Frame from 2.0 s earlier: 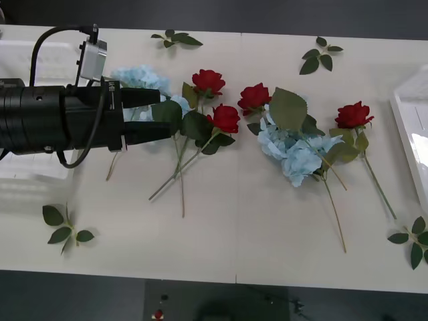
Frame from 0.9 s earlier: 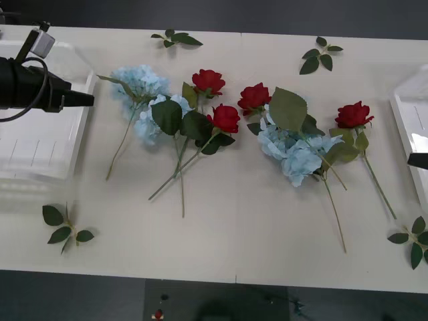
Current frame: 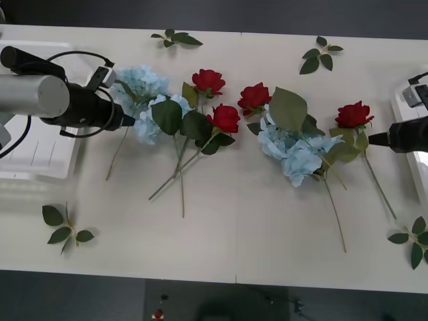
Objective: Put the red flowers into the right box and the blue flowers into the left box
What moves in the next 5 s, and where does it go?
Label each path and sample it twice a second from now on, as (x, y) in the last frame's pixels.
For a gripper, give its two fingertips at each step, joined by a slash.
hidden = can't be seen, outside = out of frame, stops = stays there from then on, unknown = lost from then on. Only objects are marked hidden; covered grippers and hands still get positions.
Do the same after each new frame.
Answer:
blue hydrangea: (136, 102) (136, 102) (136, 102) (131, 87) (93, 59) (19, 36) (14, 81) (28, 115) stops
red rose: (358, 138) (358, 138) (358, 138) (358, 138) (360, 138) (361, 138) (397, 112) hidden hidden hidden hidden
robot's left gripper: (132, 120)/(105, 110) (141, 128)/(116, 116) (139, 118)/(131, 114) (132, 114)/(131, 114) (92, 60)/(92, 60) outside outside (29, 89)/outside (122, 128)/(92, 114) (150, 131)/(116, 125) (174, 133)/(140, 138)
robot's right gripper: (372, 139)/(402, 132) (349, 138)/(378, 135) (345, 137)/(375, 131) (342, 139)/(369, 134) (355, 136)/(356, 136) (357, 137)/(357, 137) outside outside outside outside outside

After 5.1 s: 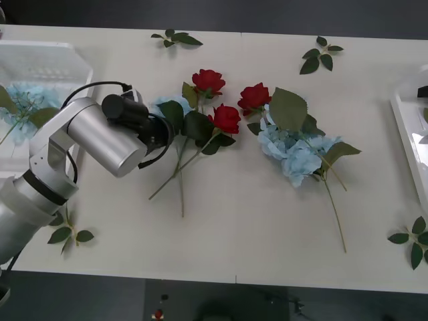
blue hydrangea with dark leaves: (171, 130) (171, 130) (171, 129) (175, 129) (177, 129) (185, 135) (181, 119) (150, 122) (143, 125) (142, 128) (143, 130)
blue hydrangea: (312, 164) (312, 164) (312, 164) (312, 164) (312, 164) (311, 164) (310, 164) (311, 163) (355, 144) (393, 122) (379, 92)
blue hydrangea: (290, 129) (290, 129) (290, 129) (290, 129) (290, 129) (290, 130) (290, 130) (290, 130) (299, 132) (310, 139) (313, 140)
robot's left gripper: (175, 131)/(143, 143) (158, 122)/(138, 147) (160, 111)/(142, 137) (167, 113)/(145, 137) (178, 115)/(160, 135) (178, 132)/(176, 134) (172, 114)/(172, 114) (141, 113)/(140, 113) (134, 113)/(128, 114) (139, 125)/(104, 126) (128, 145)/(99, 142)
robot's right gripper: (421, 93)/outside (391, 116)/(424, 116) (401, 176)/outside (359, 196)/(393, 184) (327, 184)/(358, 176) (311, 188)/(340, 181) (314, 185)/(326, 182) (320, 182)/(321, 182) (356, 160)/(356, 160) (393, 148)/(393, 148) (375, 116)/(376, 116)

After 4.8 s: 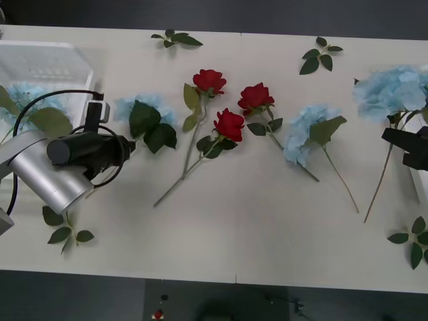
blue hydrangea: (392, 108) (360, 68) (310, 62) (258, 64) (234, 67) (233, 68) (233, 68) (233, 68) (233, 68) (216, 64) (147, 50)
robot's left gripper: (132, 144)/(97, 141) (130, 143)/(102, 140) (151, 134)/(123, 131) (130, 125)/(101, 119) (146, 166)/(141, 147) (219, 152)/(213, 130) (249, 157)/(242, 133) (272, 166)/(264, 145) (267, 151)/(267, 151) (254, 145)/(254, 145) (175, 116)/(175, 116)
robot's right gripper: (386, 132)/(386, 132) (349, 94)/(349, 94) (297, 88)/(297, 88) (253, 92)/(253, 91) (233, 93)/(233, 93) (232, 94)/(232, 94) (232, 94)/(232, 94) (232, 94)/(232, 94) (232, 94)/(232, 94) (229, 99)/(234, 88) (224, 110)/(238, 79)

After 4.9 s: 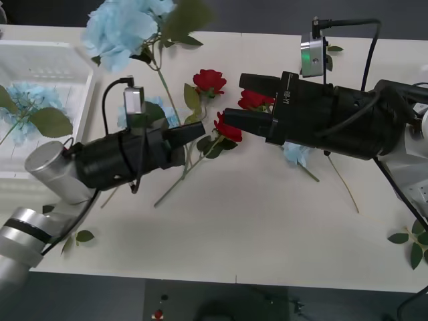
blue hydrangea with dark leaves: (147, 133) (147, 133) (147, 133) (147, 133) (147, 133) (147, 133) (147, 133) (147, 133) (130, 116) (88, 89) (12, 55)
blue hydrangea: (147, 50) hidden hidden hidden (24, 87) stops
blue hydrangea: (313, 140) (313, 140) (313, 140) (313, 140) (313, 140) (313, 140) (312, 139) (308, 136) (317, 123) (315, 103) (292, 76)
robot's left gripper: (200, 125)/(200, 125) (92, 91)/(92, 91) outside outside (33, 114)/(8, 103) (119, 148)/(94, 132) (141, 153)/(115, 134) (157, 155)/(132, 138) (143, 143)/(141, 141) (73, 96)/(72, 96) outside
robot's right gripper: (224, 110)/(238, 79) (244, 114)/(261, 81) (327, 128)/(345, 110) (331, 169)/(354, 149) (314, 167)/(338, 149) (305, 159)/(330, 143) (316, 154)/(321, 150) (314, 151)/(314, 151) (333, 137)/(333, 136) (312, 126)/(313, 125) (281, 98)/(281, 98)

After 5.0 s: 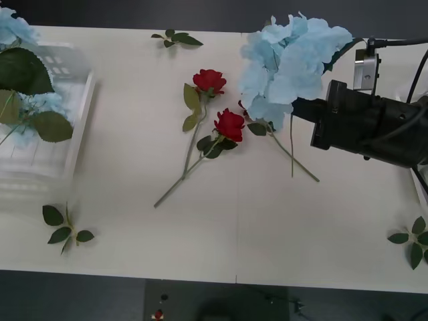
blue hydrangea with dark leaves: (12, 55) (14, 74) (16, 94) (17, 102) stops
blue hydrangea: (292, 76) (263, 70) (234, 64) (222, 62) (221, 62) (221, 62) (222, 61) (225, 58) (171, 45) (79, 27) (33, 27)
robot's left gripper: outside outside (80, 116)/(63, 108) (140, 171)/(141, 144) (195, 177)/(197, 157) (241, 153)/(237, 134) (240, 147)/(239, 141) (246, 139)/(246, 138) (209, 133)/(209, 133) (98, 95)/(98, 95) (7, 85)/(7, 85)
robot's right gripper: (281, 98)/(281, 98) (242, 86)/(242, 86) (222, 82)/(223, 82) (218, 85)/(218, 84) (218, 85)/(218, 84) (218, 85)/(218, 84) (218, 85)/(218, 84) (219, 84)/(219, 83) (211, 97)/(227, 72) (217, 102)/(236, 74) (258, 124)/(278, 101)

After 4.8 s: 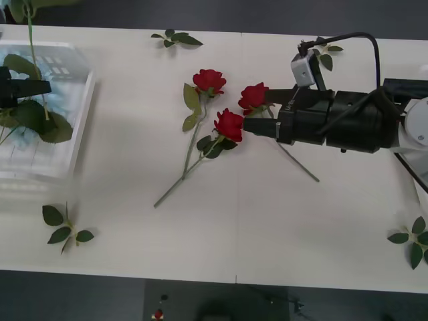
blue hydrangea: (24, 16) (46, 43) (68, 71) (91, 81) (117, 80) (122, 80) stops
robot's left gripper: (47, 86)/(47, 86) outside outside (48, 115)/(29, 115) (121, 113)/(104, 111) (166, 145)/(142, 131) (203, 158)/(185, 140) (219, 158)/(202, 139) (211, 163)/(195, 146) (201, 167)/(196, 160) (199, 161)/(199, 161)
robot's right gripper: (244, 120)/(263, 95) (258, 133)/(282, 113) (268, 127)/(295, 111) (261, 135)/(286, 119) (254, 138)/(277, 124) (264, 129)/(265, 128) (271, 117)/(272, 117) (362, 85)/(362, 85) outside outside outside

